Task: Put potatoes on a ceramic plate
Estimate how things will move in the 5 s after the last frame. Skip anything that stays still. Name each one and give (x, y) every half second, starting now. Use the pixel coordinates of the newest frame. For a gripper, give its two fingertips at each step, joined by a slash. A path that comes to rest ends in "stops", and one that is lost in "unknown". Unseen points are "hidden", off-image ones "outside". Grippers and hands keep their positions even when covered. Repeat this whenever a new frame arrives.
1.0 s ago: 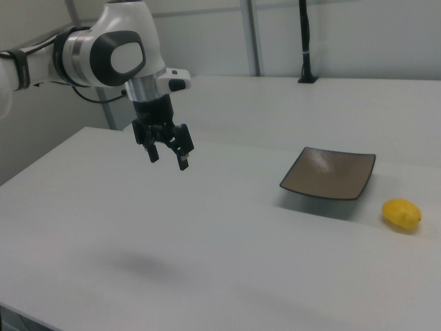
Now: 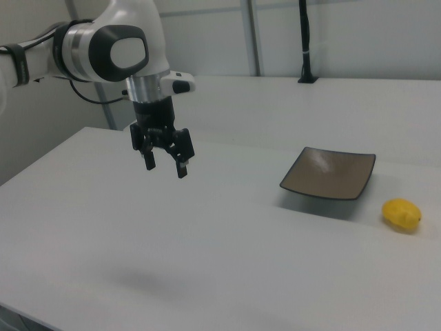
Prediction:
yellow potato: (402, 214) (402, 214) (402, 214) (402, 214) (402, 214) (402, 214) (402, 214) (402, 214) (402, 214) (402, 214) (405, 205)
gripper: (183, 177)/(154, 170) (198, 178)/(174, 167) (240, 173)/(228, 152) (288, 170)/(287, 140) (327, 187)/(341, 155) (358, 192)/(375, 158) (381, 209)/(395, 174) (387, 225)/(401, 191) (393, 228)/(406, 194) (394, 229)/(407, 196) (398, 224)/(406, 201)

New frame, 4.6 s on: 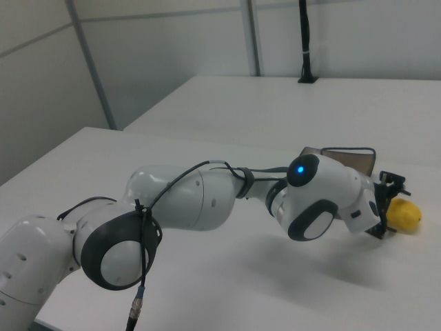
yellow potato: (402, 214) (406, 203) (410, 193) (405, 174) (385, 162) (349, 172) (331, 182) (325, 190) stops
brown square ceramic plate: (329, 174) (329, 174) (329, 174) (329, 174) (329, 174) (329, 174) (329, 178) (328, 186) stops
gripper: (394, 229)/(407, 196) (398, 224)/(406, 201) (402, 216)/(409, 193) (407, 181)/(414, 157) (371, 166)/(374, 143) (340, 183)/(340, 161) (333, 191)/(333, 159) (312, 205)/(306, 180) (297, 190)/(283, 169) (252, 169)/(225, 157) (200, 160)/(172, 151)

